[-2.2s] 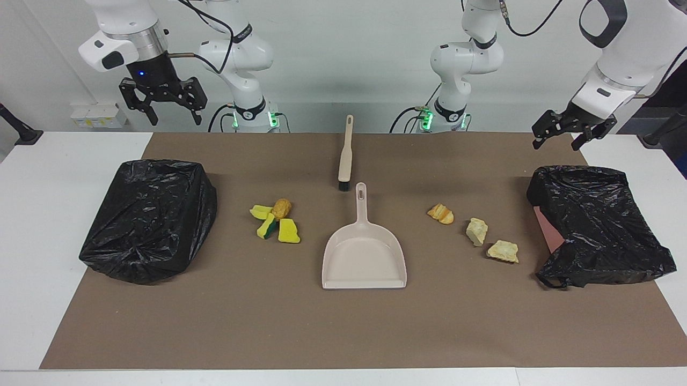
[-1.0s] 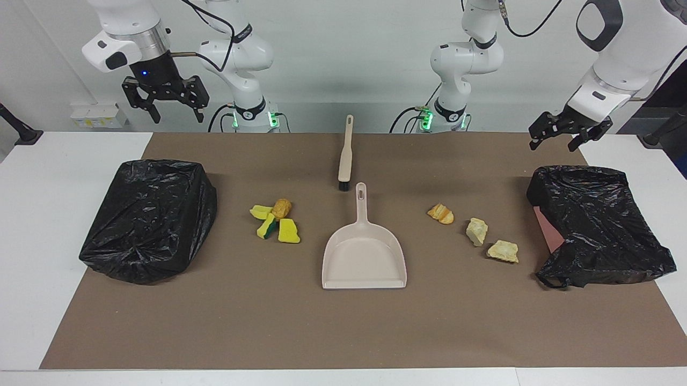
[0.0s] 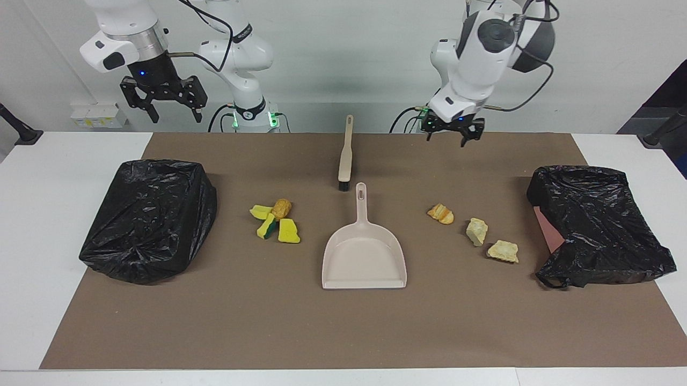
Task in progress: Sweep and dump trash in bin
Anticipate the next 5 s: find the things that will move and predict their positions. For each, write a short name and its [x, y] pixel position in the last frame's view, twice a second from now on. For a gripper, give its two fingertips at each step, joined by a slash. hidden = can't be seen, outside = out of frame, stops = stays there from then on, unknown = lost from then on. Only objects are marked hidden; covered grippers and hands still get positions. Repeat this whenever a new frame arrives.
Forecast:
beige hand brush: [346, 153] [346, 153] [346, 153] [346, 153] [345, 155] [350, 156] [376, 165] [406, 180] [442, 196] [486, 210] [528, 220]
robot's left gripper: [431, 140]/[462, 145] [378, 134]/[406, 139] [348, 133]/[373, 139] [336, 134]/[360, 139] [339, 140]/[353, 143] [349, 142]/[356, 143] [367, 141]/[374, 142] [401, 162]/[409, 162] [434, 172]/[442, 172] [471, 189]/[480, 189] [525, 196]/[534, 196]
robot's right gripper: [158, 120]/[198, 120] [158, 121]/[198, 120] [159, 121]/[199, 120] [159, 121]/[199, 120] [159, 121]/[199, 120] [160, 121]/[200, 120] [186, 134]/[225, 130] [251, 174]/[287, 171] [324, 192]/[355, 191] [347, 202]/[376, 200] [352, 205]/[367, 204]

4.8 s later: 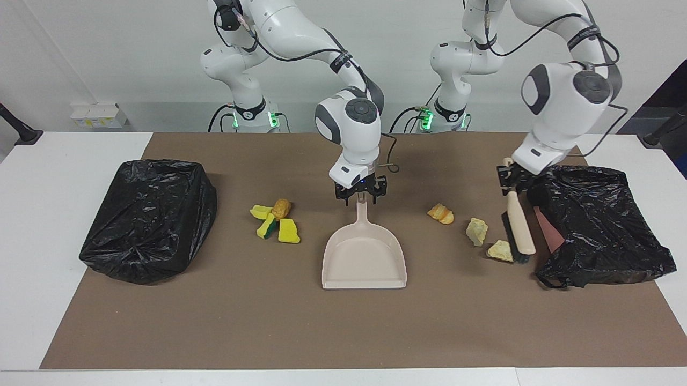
beige hand brush: [516, 216] [542, 226] [532, 228] [515, 215] [500, 214] [465, 208] [424, 194] [393, 182] [391, 179] [412, 181] [425, 185]
pale pink dustpan: [364, 251] [366, 250] [364, 239] [368, 201] [374, 199] [375, 197] [374, 196] [374, 196] [373, 196] [368, 195] [352, 195]
small striped croissant: [440, 213] [440, 213] [440, 213] [440, 213] [440, 213] [433, 208] [409, 197] [384, 191] [381, 186] [380, 186] [368, 186]
pale bread chunk: [477, 231] [477, 231] [477, 231] [476, 230] [473, 229] [446, 220] [405, 209] [374, 200] [364, 196] [357, 196] [339, 194]
larger pale bread chunk: [502, 251] [502, 251] [502, 251] [497, 247] [485, 245] [449, 237] [408, 225] [377, 213] [373, 210] [373, 212] [351, 211]
robot's left gripper: [505, 193]/[514, 194] [530, 208]/[538, 209] [522, 212]/[530, 212] [508, 197]/[516, 198] [492, 197]/[500, 198] [459, 189]/[467, 190] [417, 178]/[424, 178] [382, 160]/[389, 161] [381, 157]/[388, 158] [406, 161]/[414, 162] [417, 166]/[424, 167]
robot's right gripper: [347, 204]/[373, 202] [352, 205]/[362, 203] [323, 198]/[331, 192] [318, 189]/[320, 180] [328, 184]/[331, 176] [330, 181]/[333, 174] [329, 181]/[333, 173] [329, 181]/[331, 173] [329, 181]/[332, 173] [329, 181]/[332, 173] [311, 176]/[316, 168]

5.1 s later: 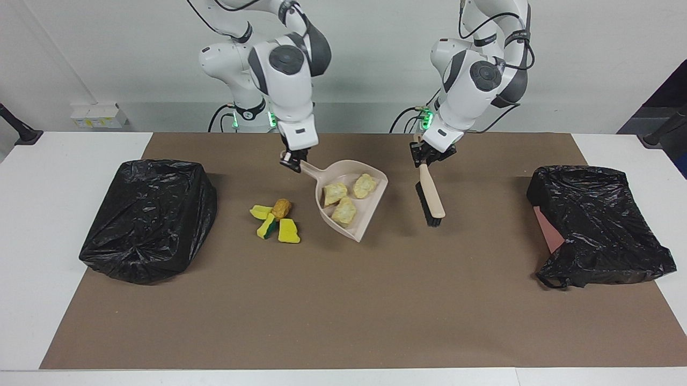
beige hand brush: [428, 186] [403, 178] [377, 163] [375, 159] [374, 157] [374, 157] [374, 157] [374, 157] [374, 157] hidden hidden
pale pink dustpan: [348, 195] [267, 191] [171, 187] [143, 177] [122, 169] [152, 174] [193, 183] [289, 226] [347, 255] [381, 259] [386, 262]
small striped croissant: [365, 186] [289, 182] [197, 180] [189, 182] [185, 183] hidden hidden [185, 183] stops
pale bread chunk: [334, 193] [252, 188] [160, 182] [163, 188] [163, 196] hidden hidden [159, 198] stops
larger pale bread chunk: [345, 211] [256, 208] [159, 204] [169, 204] [178, 205] hidden hidden [178, 206] stops
robot's left gripper: [417, 166]/[424, 166] [393, 160]/[400, 160] [370, 148]/[376, 148] [363, 147]/[378, 147] [384, 163]/[410, 163] [429, 170]/[458, 172] [488, 164]/[519, 168] [519, 160]/[553, 163] [524, 164]/[560, 165] [522, 163]/[558, 164] [519, 162]/[554, 163]
robot's right gripper: [298, 172]/[303, 164] [214, 158]/[222, 151] [116, 150]/[127, 143] [62, 137]/[71, 129] [58, 140]/[64, 131] [48, 118]/[56, 109] [144, 130]/[156, 125] [266, 173]/[278, 171] [339, 204]/[349, 203] [372, 209]/[382, 209] [372, 213]/[388, 211]

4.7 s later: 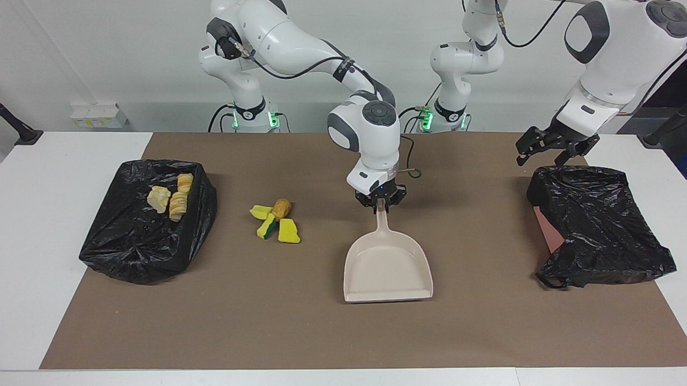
beige hand brush: hidden [374, 157] [374, 157] [374, 157] [374, 157] [374, 157] [373, 157] [343, 157] [292, 177] [247, 190] [242, 198]
pale pink dustpan: [386, 262] [386, 262] [386, 263] [386, 263] [386, 263] [386, 263] [386, 263] [389, 268] [397, 261] [406, 232] [413, 215]
robot's left gripper: [522, 163]/[557, 164] [518, 161]/[553, 162] [488, 168]/[523, 169] [431, 186]/[464, 186] [390, 201]/[421, 202] [374, 203]/[403, 204] [371, 207]/[399, 207] [377, 214]/[387, 214] [386, 208]/[396, 208] [404, 182]/[414, 183] [420, 161]/[430, 163]
robot's right gripper: [375, 213]/[386, 212] [369, 210]/[390, 209] [357, 170]/[387, 168] [356, 139]/[381, 136] [354, 142]/[379, 139] [364, 143]/[373, 142] [365, 143]/[372, 142] [339, 137]/[346, 137] [290, 152]/[297, 153] [246, 165]/[254, 165] [232, 173]/[240, 173]

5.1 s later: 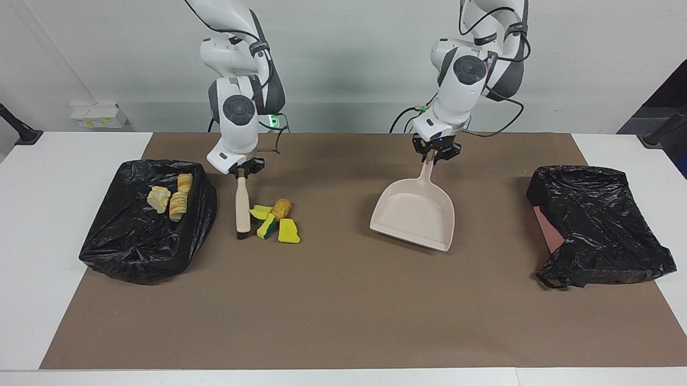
beige hand brush: [243, 200] [272, 200] [286, 197] [289, 201] [307, 194] [337, 176] [343, 174] [328, 199] [329, 208] [348, 178] [325, 156]
pale pink dustpan: [414, 210] [419, 211] [404, 203] [391, 199] [381, 197] [377, 197] [376, 198] [376, 199] [377, 201] [378, 202] [390, 204]
brown bread roll: [281, 208] [299, 206] [310, 203] [310, 203] [324, 196] [355, 184] [369, 181] [370, 182] [371, 184] [372, 185] [381, 186]
yellow-green sponge piece: [261, 212] [284, 209] [300, 207] [303, 210] [320, 204] [355, 193] [375, 192] [378, 195] [380, 197] [383, 197] [391, 198]
yellow-green sponge piece: [267, 226] [287, 225] [302, 224] [305, 227] [323, 222] [356, 211] [370, 209] [373, 211] [378, 212] [395, 210] [407, 211]
yellow sponge piece: [288, 231] [299, 233] [313, 234] [317, 235] [328, 236] [342, 236] [343, 236] [345, 234] [357, 229] [381, 218] [389, 220]
robot's left gripper: [424, 161]/[433, 164] [443, 166]/[452, 171] [446, 172]/[452, 179] [438, 174]/[443, 181] [424, 170]/[429, 177] [421, 170]/[425, 178] [423, 176]/[426, 183] [423, 176]/[428, 183] [423, 175]/[427, 182] [422, 177]/[427, 184] [435, 179]/[441, 186]
robot's right gripper: [237, 177]/[245, 177] [269, 177]/[276, 177] [284, 175]/[291, 175] [285, 180]/[293, 180] [298, 178]/[306, 178] [339, 153]/[346, 152] [322, 146]/[330, 145] [283, 183]/[291, 181] [314, 185]/[320, 182] [337, 156]/[344, 153] [315, 125]/[323, 124]

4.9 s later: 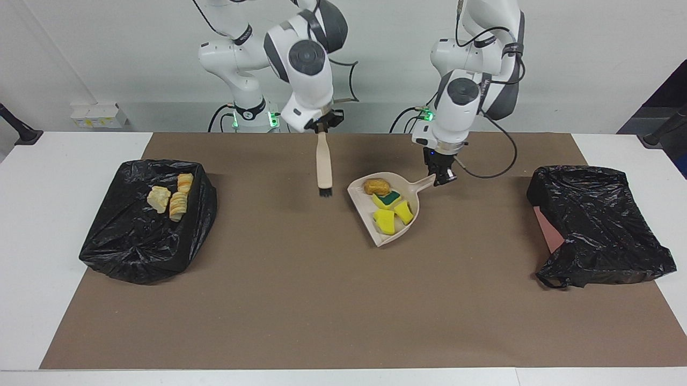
beige hand brush: [323, 158] [333, 149] [350, 152] [355, 157] stops
pale pink dustpan: [385, 205] [414, 200] [461, 197] [515, 193] [570, 192] [614, 203] [640, 207] [647, 199] [651, 194] [649, 187] [629, 186]
brown bread roll: [377, 187] [401, 180] [446, 175] [500, 170] [553, 171] [595, 182] [611, 187] [576, 199] [561, 201] stops
yellow-green sponge piece: [386, 198] [414, 194] [459, 191] [512, 186] [566, 186] [612, 196] [635, 201] [636, 194] [631, 194] [595, 208] [582, 212]
yellow-green sponge piece: [403, 211] [433, 209] [481, 209] [536, 205] [591, 205] [635, 214] [655, 218] [654, 211] [650, 210] [617, 215] [602, 220]
yellow sponge piece: [384, 221] [412, 218] [459, 216] [515, 212] [569, 212] [609, 221] [629, 226] [633, 220] [610, 218] [620, 227] hidden
robot's left gripper: [432, 178]/[437, 185] [458, 175]/[464, 182] [511, 170]/[518, 179] [571, 171]/[579, 180] [628, 169]/[636, 178] outside outside outside outside outside outside
robot's right gripper: [317, 130]/[325, 130] [322, 121]/[329, 121] [346, 132]/[353, 132] [349, 139]/[356, 139] [342, 142]/[363, 141] [330, 151]/[358, 150] [286, 157]/[319, 157] [211, 160]/[246, 163] [158, 139]/[195, 142] [139, 128]/[178, 130] [137, 123]/[176, 126]

